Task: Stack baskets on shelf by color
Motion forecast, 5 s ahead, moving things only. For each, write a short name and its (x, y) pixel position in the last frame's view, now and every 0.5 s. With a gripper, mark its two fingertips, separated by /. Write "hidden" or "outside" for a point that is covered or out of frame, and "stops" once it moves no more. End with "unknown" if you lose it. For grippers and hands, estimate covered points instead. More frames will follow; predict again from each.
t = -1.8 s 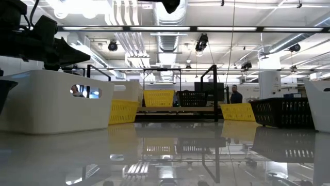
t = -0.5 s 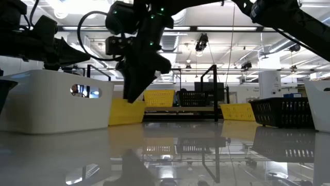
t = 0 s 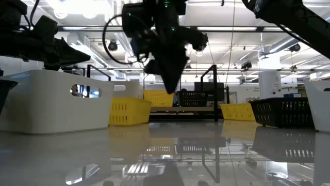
yellow slotted basket: (125, 111) (125, 111) (125, 111) (129, 110) (147, 57) (157, 67) (160, 79) (161, 86) (161, 92) stops
right gripper: (169, 94)/(171, 92) (122, 87)/(124, 87) (123, 107)/(127, 106) (141, 106)/(143, 105) (158, 56)/(160, 55) (166, 67)/(168, 66) (169, 79)/(171, 78) (170, 80)/(171, 80) (170, 81)/(172, 80) (167, 85)/(169, 85) (162, 93)/(165, 92)

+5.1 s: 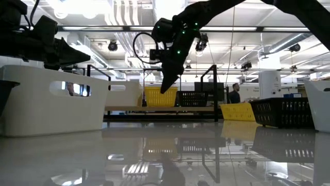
black slotted basket: (193, 99) (198, 98) (200, 98) (200, 98) (200, 98) (200, 98) (198, 98) stops
right gripper: (162, 94)/(164, 92) (164, 92)/(166, 91) (166, 87)/(168, 87) (175, 75)/(177, 74) (186, 88)/(188, 87) (188, 98)/(189, 97) (185, 97)/(187, 96) (185, 97)/(187, 96) (181, 93)/(183, 92) (166, 83)/(168, 82) (162, 90)/(164, 89)

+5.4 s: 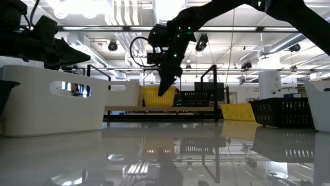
white basket with handles: (48, 101) (48, 101) (48, 101) (48, 101) (48, 101) (48, 101) (48, 101) (48, 101) (48, 101) (55, 97) (73, 83)
left gripper: (90, 57)/(89, 58) (90, 57)/(89, 58) (90, 57)/(89, 58) (90, 57)/(89, 58) (90, 57)/(89, 58) (98, 46)/(96, 47) (107, 32)/(105, 34) (106, 27)/(106, 25) (92, 45)/(93, 39) (83, 85)/(75, 87) (73, 72)/(69, 73)
right gripper: (159, 96)/(161, 95) (159, 96)/(161, 95) (161, 70)/(164, 70) (166, 60)/(169, 60) (132, 49)/(134, 50) (147, 47)/(150, 49) (178, 48)/(181, 50) (195, 56)/(197, 58) (191, 71)/(193, 74) (192, 74)/(195, 77) (197, 71)/(200, 74)

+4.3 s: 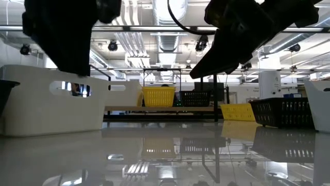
white basket with handles: (48, 101) (67, 88) (93, 51) (121, 30) (122, 54) (124, 65) (131, 50) (122, 57) (103, 89) (98, 101) (98, 101)
left gripper: (86, 90)/(77, 92) (76, 76)/(71, 78) (78, 44)/(76, 45) (112, 29)/(110, 30) (115, 58)/(114, 58) (119, 69)/(118, 69) (123, 52)/(122, 52) (97, 56)/(94, 57) (55, 75)/(45, 74) (50, 57)/(23, 48) (113, 52)/(114, 49)
right gripper: (190, 75)/(193, 78) (195, 72)/(198, 75) (200, 69)/(203, 73) (197, 58)/(200, 61) (196, 51)/(199, 54) (195, 48)/(199, 51) (197, 45)/(200, 48) (216, 36)/(219, 40) (242, 25)/(245, 30) (244, 21)/(246, 25) (243, 21)/(246, 25)

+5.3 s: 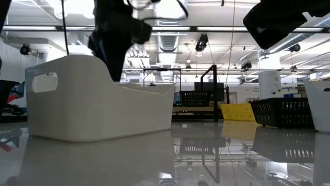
white basket with handles: (98, 101) (80, 106) (120, 102) (131, 102) (131, 103) (131, 103) (129, 94) (125, 47) (128, 41) (131, 49) (128, 64)
left gripper: (117, 83)/(114, 90) (134, 85)/(130, 85) (157, 86)/(162, 86) (178, 33)/(182, 24) (158, 34)/(167, 19) (159, 85)/(171, 79) (144, 97)/(146, 100) (121, 28)/(120, 29) (122, 26)/(121, 27) (127, 41)/(126, 42) (126, 55)/(125, 55)
right gripper: (243, 21)/(246, 25) (244, 20)/(246, 25) (250, 18)/(253, 23) (257, 19)/(259, 24) (260, 18)/(263, 23) (259, 18)/(261, 23) stops

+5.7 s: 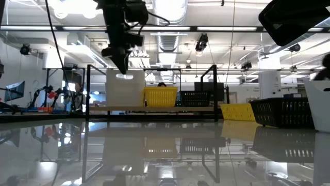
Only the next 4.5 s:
black slotted basket: hidden hidden hidden hidden hidden hidden hidden hidden (61, 110) (181, 99)
left gripper: (125, 74)/(124, 74) (127, 51)/(126, 50) (136, 57)/(138, 54) (131, 49)/(134, 47) (137, 31)/(139, 28) outside outside outside (75, 106)/(71, 108) (195, 97)/(196, 98)
right gripper: (258, 16)/(261, 21) (256, 17)/(259, 22) (289, 10)/(292, 12) outside outside outside (262, 3)/(265, 6) (265, 8)/(269, 13) (281, 14)/(285, 18) (284, 22)/(289, 26)

